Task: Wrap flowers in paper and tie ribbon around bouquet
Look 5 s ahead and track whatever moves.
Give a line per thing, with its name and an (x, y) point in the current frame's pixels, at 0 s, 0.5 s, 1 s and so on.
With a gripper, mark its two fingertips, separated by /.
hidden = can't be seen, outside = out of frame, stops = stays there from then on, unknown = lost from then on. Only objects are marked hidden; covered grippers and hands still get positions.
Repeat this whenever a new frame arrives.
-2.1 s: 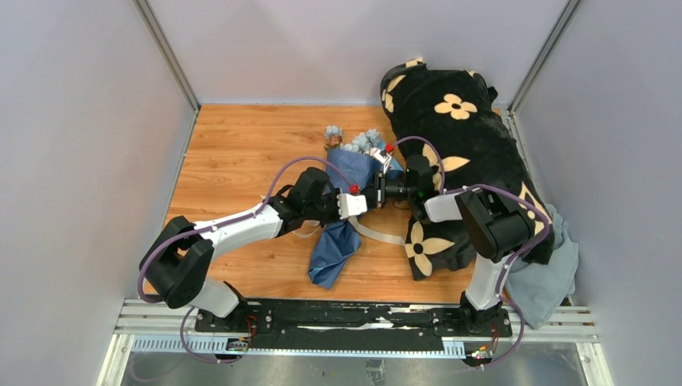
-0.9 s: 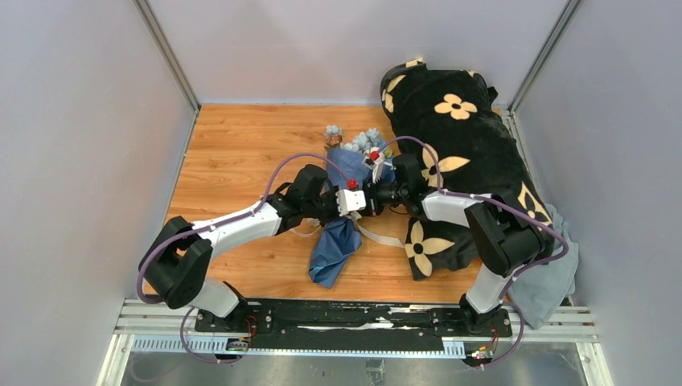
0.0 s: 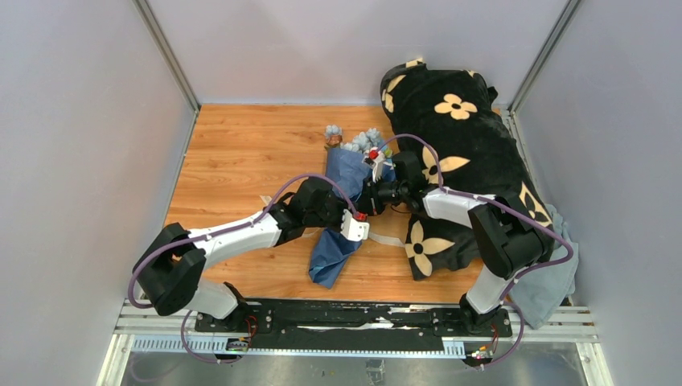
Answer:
beige ribbon: (346, 227) (346, 227) (346, 228) (343, 223) (346, 221) (346, 219) (339, 216) (343, 219) (341, 218) (332, 210) (320, 209)
robot's left gripper: (355, 205)/(353, 215) (354, 206)/(354, 206) (348, 202)/(348, 202) (338, 206)/(338, 206) (316, 204)/(311, 221) (314, 220)/(314, 220) (298, 206)/(298, 206) (296, 208)/(296, 208) (299, 210)/(298, 216) (322, 189)/(319, 204) (359, 238)/(351, 250)
robot's right gripper: (349, 212)/(349, 212) (350, 214)/(350, 213) (350, 212)/(351, 212) (357, 205)/(357, 205) (359, 208)/(359, 208) (360, 206)/(360, 206) (368, 223)/(368, 223) (373, 231)/(373, 231) (372, 227)/(372, 227) (358, 199)/(358, 199) (354, 195)/(354, 195)

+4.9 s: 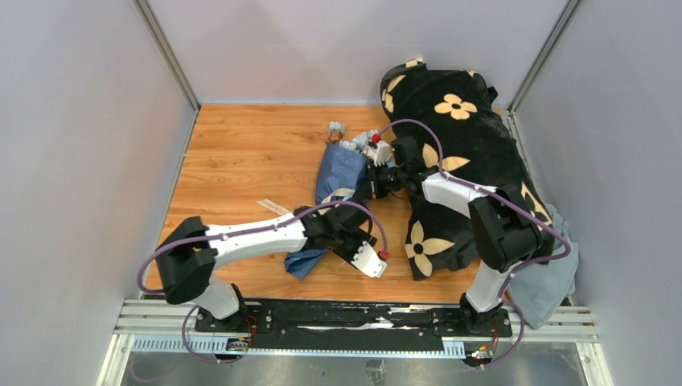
robot's left gripper: (359, 237)/(352, 248) (355, 225)/(345, 238) (346, 230)/(346, 230) (356, 212)/(356, 212) (358, 234)/(348, 248) (354, 228)/(339, 244) (357, 222)/(342, 236) (345, 219)/(345, 220) (351, 217)/(351, 217) (298, 228)/(298, 228) (283, 246)/(283, 246)
robot's right gripper: (354, 196)/(354, 196) (354, 198)/(354, 198) (355, 200)/(355, 200) (356, 204)/(356, 204) (356, 205)/(356, 205) (355, 204)/(355, 204) (355, 205)/(355, 205) (355, 205)/(355, 205) (355, 205)/(355, 205) (346, 216)/(346, 216) (348, 228)/(356, 221)

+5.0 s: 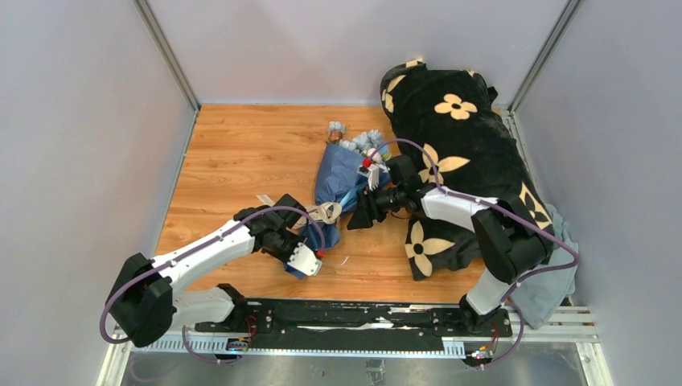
beige ribbon: (315, 213) (314, 214) (312, 215) (310, 215) (308, 216) (304, 224) (304, 226) (305, 226) (314, 224) (336, 234) (330, 224)
robot's left gripper: (284, 246)/(284, 246) (285, 242)/(285, 242) (287, 241)/(287, 241) (286, 241)/(286, 241) (285, 243)/(284, 245) (288, 208)/(284, 227) (300, 208)/(295, 226) (294, 205)/(294, 205) (294, 190)/(294, 190) (326, 233)/(326, 233) (307, 207)/(307, 207)
robot's right gripper: (348, 226)/(354, 221) (348, 218)/(348, 195) (340, 224)/(325, 203) (337, 218)/(329, 209) (335, 213)/(335, 213) (335, 217)/(335, 217) (336, 217)/(336, 217) (340, 218)/(340, 218) (347, 227)/(347, 227) (358, 222)/(358, 222) (368, 239)/(368, 239)

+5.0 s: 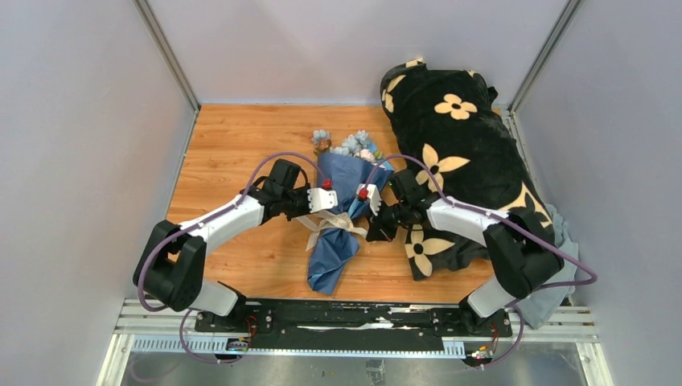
flower bouquet in blue paper: (343, 199) (341, 197) (336, 195) (333, 192) (335, 195) (335, 192) (347, 189) stops
beige ribbon: (330, 224) (340, 224) (335, 222) (331, 221) (331, 219) (328, 215) (333, 215) (335, 213) (335, 211) (336, 211) (341, 215)
robot's left gripper: (308, 207)/(308, 207) (295, 212)/(295, 212) (285, 209)/(285, 209) (282, 208)/(282, 208) (315, 218)/(315, 218) (312, 169)/(312, 169) (331, 164)/(331, 164) (331, 165)/(331, 165) (328, 161)/(328, 161) (323, 154)/(324, 173) (309, 158)/(309, 169)
robot's right gripper: (367, 239)/(367, 239) (371, 237)/(371, 237) (366, 235)/(366, 235) (364, 236)/(364, 236) (366, 229)/(366, 229) (364, 235)/(364, 235) (355, 265)/(355, 265) (357, 267)/(357, 267) (355, 269)/(355, 269) (355, 272)/(358, 270) (372, 243)/(378, 238)

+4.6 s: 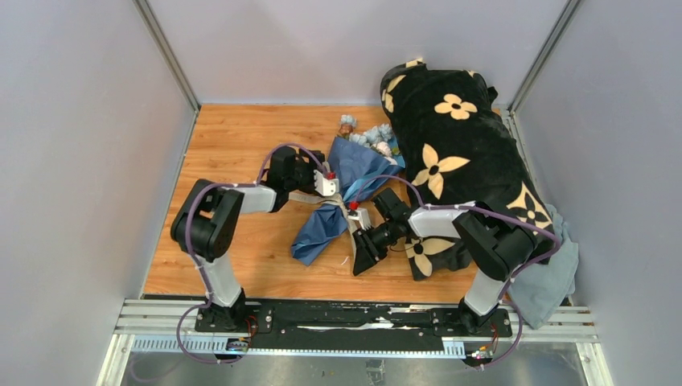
beige ribbon: (336, 211) (342, 216) (348, 220) (351, 222) (351, 221) (352, 222) (356, 224) (355, 222) (352, 216) stops
robot's left gripper: (320, 152)/(321, 175) (312, 171)/(311, 179) (320, 201)/(319, 209) (321, 195)/(320, 207) (325, 196)/(324, 205) (326, 202)/(325, 211) (331, 202)/(330, 206) (326, 202)/(326, 202) (318, 204)/(318, 207) (329, 194)/(328, 202) (331, 202)/(331, 202)
robot's right gripper: (355, 272)/(358, 269) (373, 236)/(380, 232) (370, 224)/(376, 220) (369, 222)/(375, 217) (369, 223)/(375, 218) (369, 225)/(374, 220) (369, 225)/(374, 221) (353, 215)/(356, 211) (341, 198)/(344, 195) stops

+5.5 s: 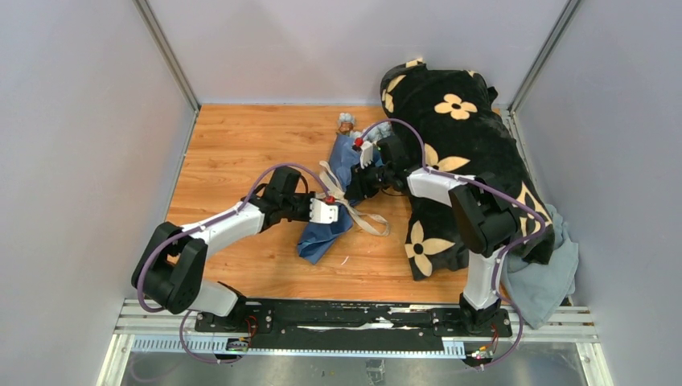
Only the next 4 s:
beige ribbon: (351, 205) (339, 204) (333, 205) (330, 206) (330, 209) (325, 207) (331, 211) (352, 229) (357, 228)
robot's left gripper: (312, 206)/(312, 206) (296, 222)/(296, 222) (292, 225)/(290, 233) (300, 166)/(299, 191) (316, 175)/(316, 176) (309, 159)/(309, 159) (307, 173)/(307, 173) (324, 217)/(323, 225) (299, 197)/(304, 225)
robot's right gripper: (346, 196)/(350, 193) (361, 210)/(373, 200) (360, 240)/(373, 228) (355, 235)/(364, 224) (356, 231)/(356, 230) (355, 243)/(355, 243) (347, 252)/(357, 242) (364, 218)/(377, 212) (372, 198)/(388, 190)

